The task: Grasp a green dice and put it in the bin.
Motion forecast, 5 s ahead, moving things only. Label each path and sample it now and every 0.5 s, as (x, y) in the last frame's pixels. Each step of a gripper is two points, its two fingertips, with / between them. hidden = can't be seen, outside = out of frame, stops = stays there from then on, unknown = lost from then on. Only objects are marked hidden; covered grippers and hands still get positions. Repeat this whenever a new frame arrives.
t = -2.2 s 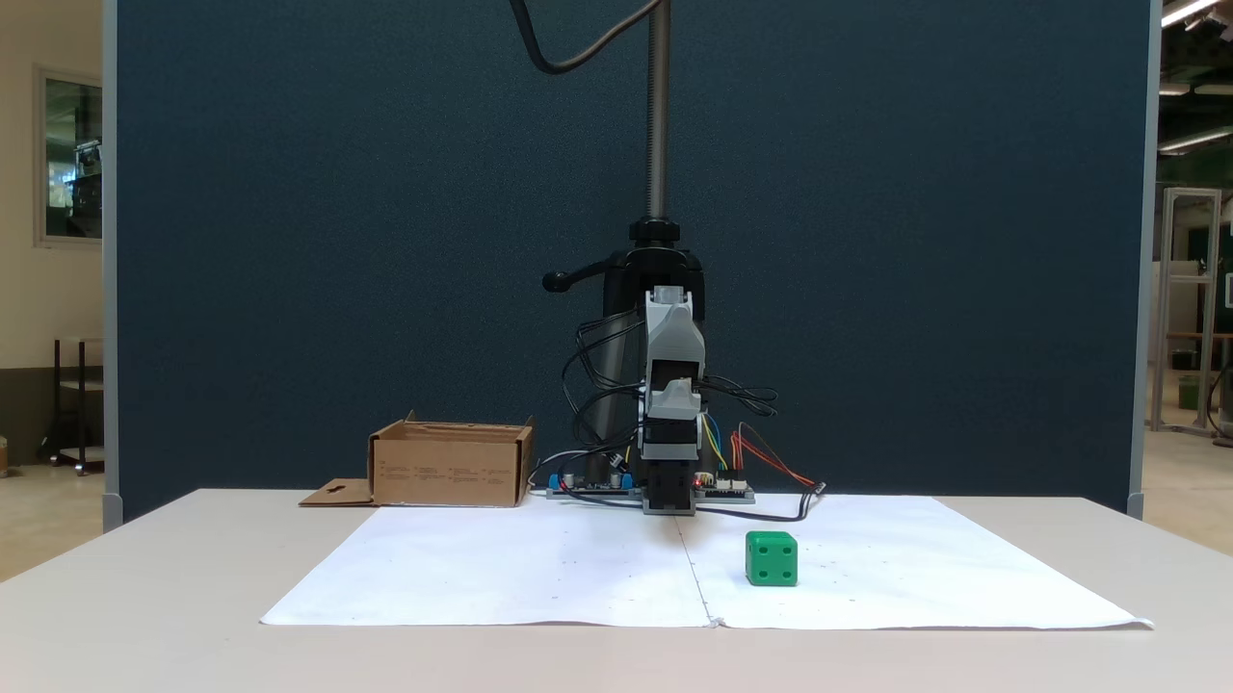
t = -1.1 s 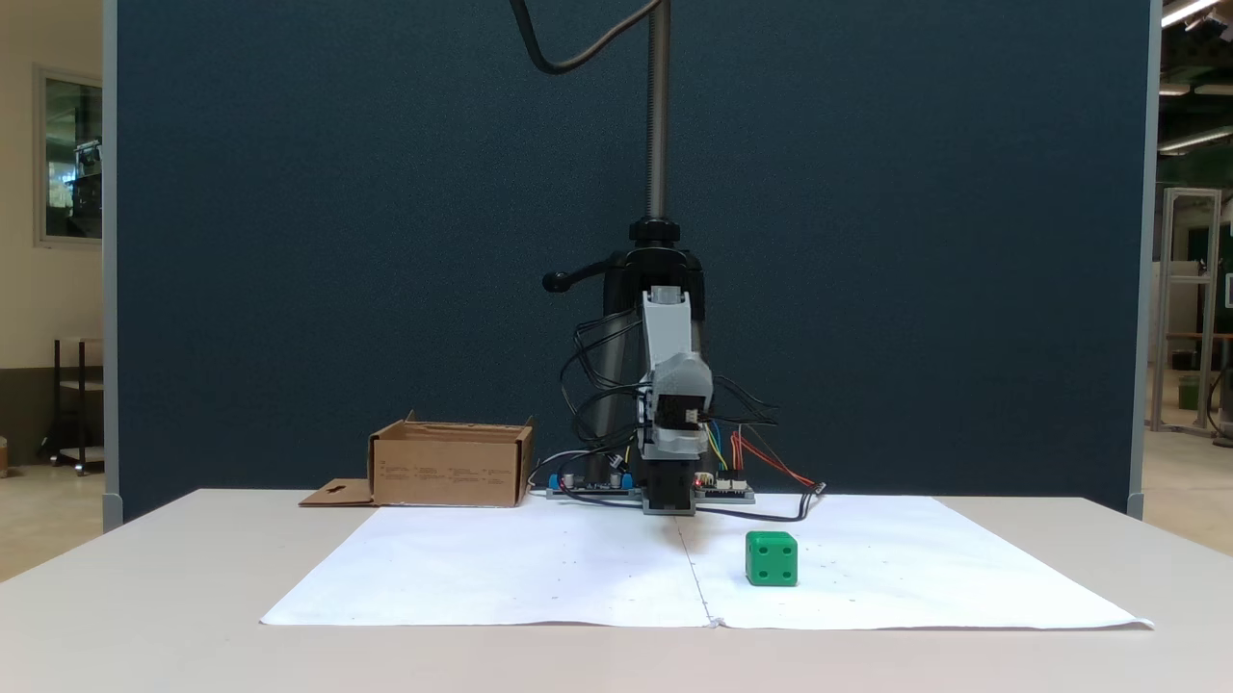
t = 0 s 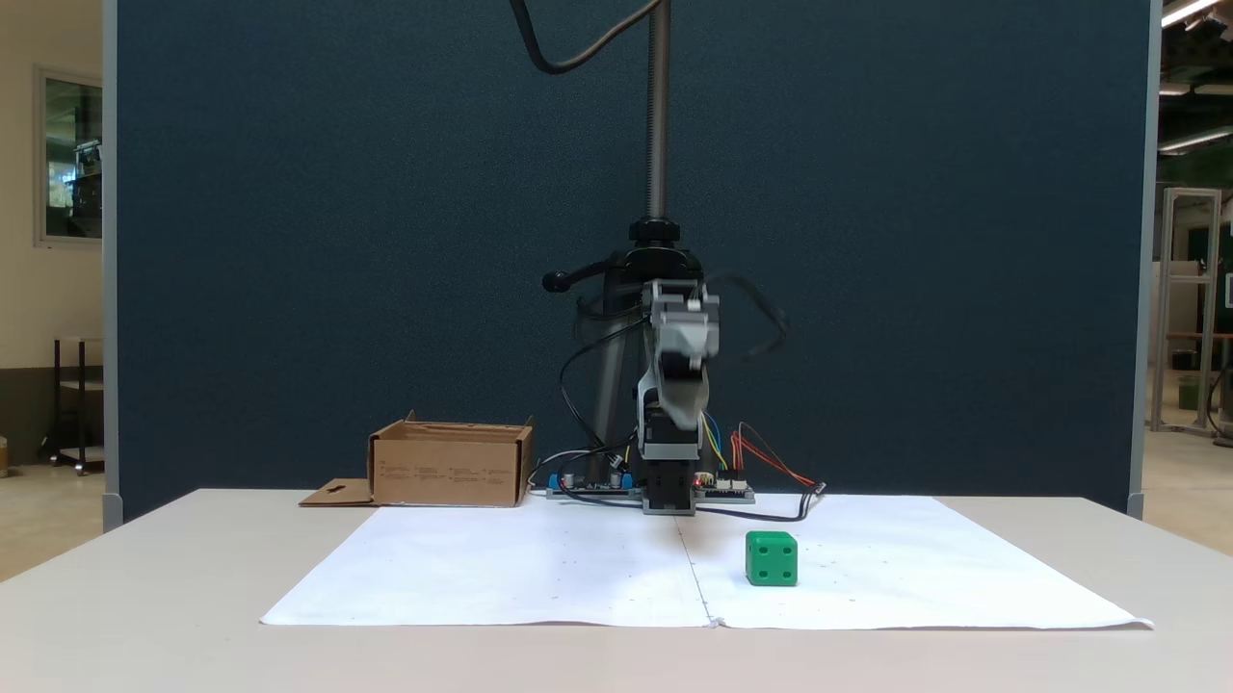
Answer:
gripper: (703, 352)/(696, 405) (691, 297)/(688, 340) (689, 348)/(687, 364) (729, 367)/(724, 378) (739, 417)/(736, 416) (773, 426)/(764, 427) (781, 467)/(774, 465) (765, 503)/(761, 494) (758, 515)/(756, 502) (764, 518)/(763, 508) (762, 534)/(761, 520)

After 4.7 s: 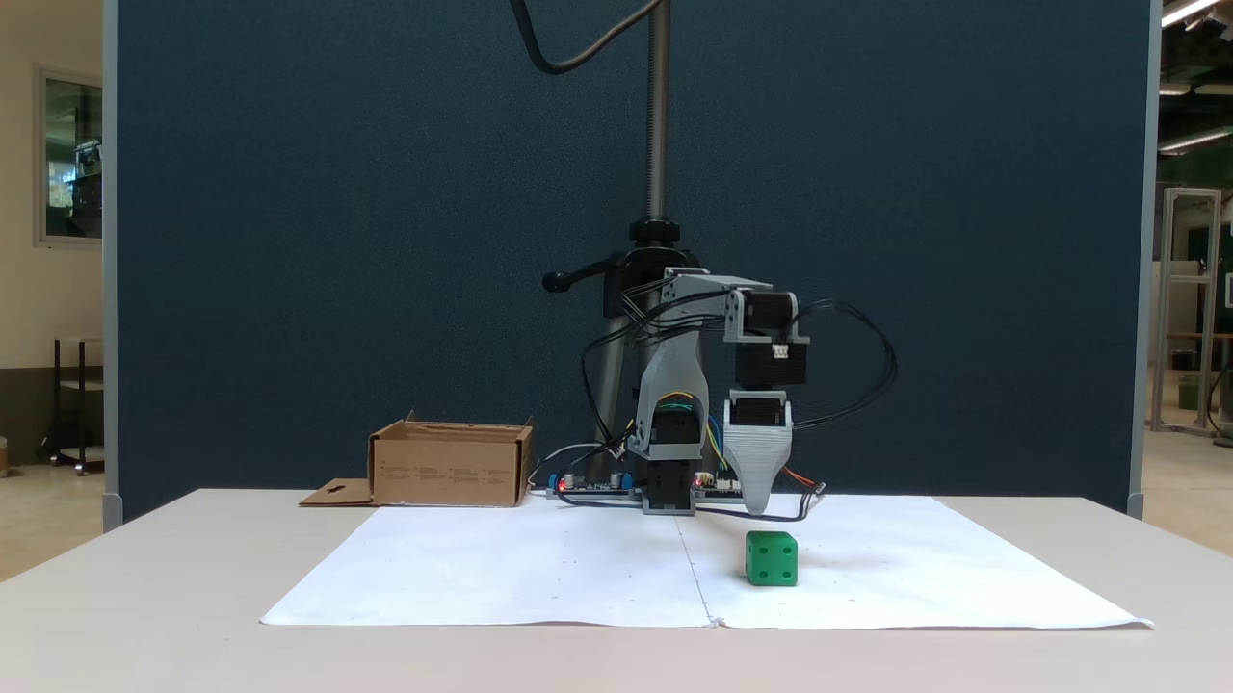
green dice: (771, 558) (771, 558) (771, 558) (771, 558) (771, 558) (771, 558) (771, 558) (770, 558) (769, 557) (748, 517) (672, 437)
gripper: (764, 525)/(763, 514) (763, 538)/(761, 523) (773, 541)/(765, 526) (774, 557)/(766, 539) (781, 582)/(771, 562) (781, 597)/(772, 577) (779, 599)/(770, 579) (777, 601)/(769, 582) (774, 598)/(771, 587) (770, 576)/(769, 569) (699, 464)/(707, 470)

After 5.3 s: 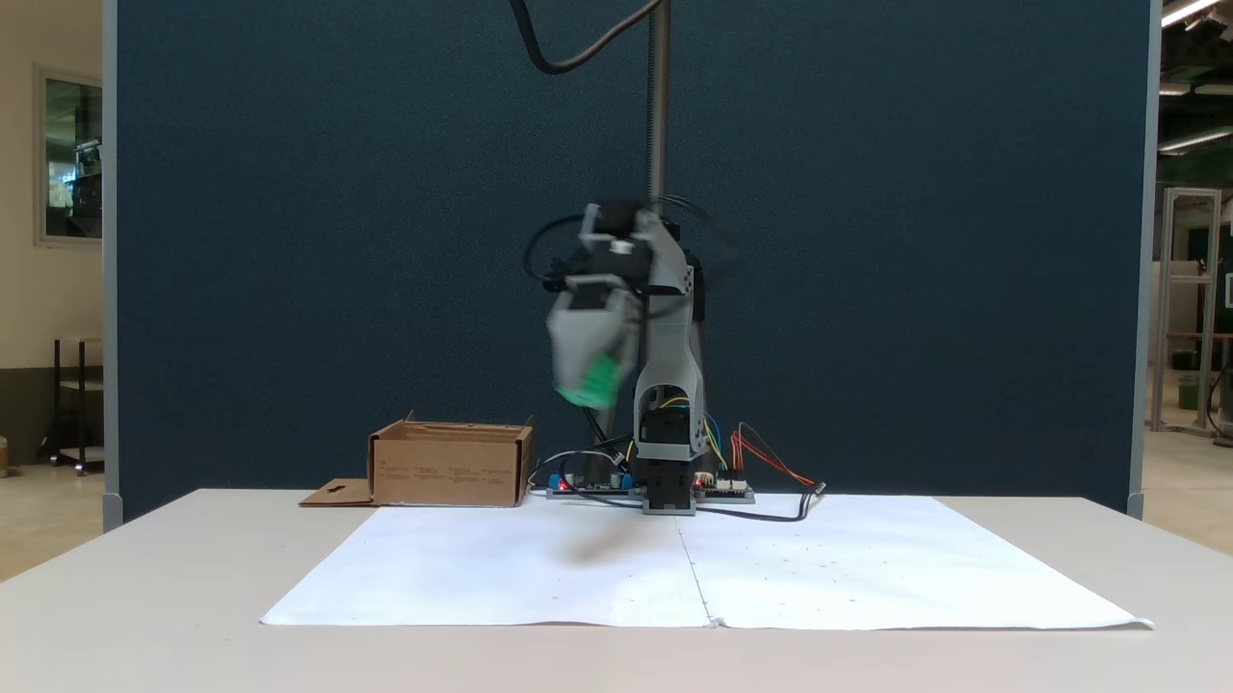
green dice: (589, 377) (527, 379) (464, 381) (445, 384) (455, 389) hidden hidden hidden hidden hidden hidden
gripper: (577, 391)/(592, 404) (415, 359)/(442, 372) (400, 382)/(425, 392) (412, 403)/(436, 410) (425, 409)/(450, 413) (409, 417)/(458, 422) (390, 307)/(439, 340) (586, 377)/(602, 408) (693, 397)/(677, 443) (709, 316)/(689, 385) (715, 308)/(699, 385)

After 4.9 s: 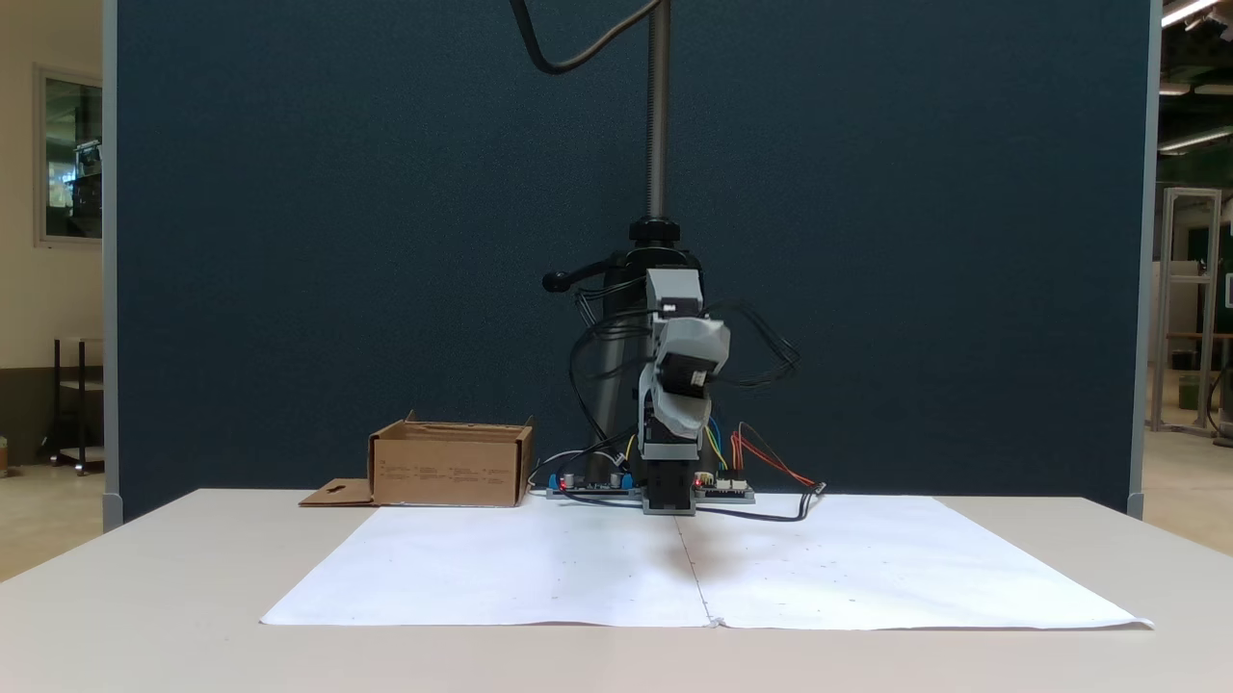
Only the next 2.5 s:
gripper: (718, 325)/(698, 399) (702, 362)/(689, 433) (688, 305)/(682, 373) (684, 295)/(679, 356) stops

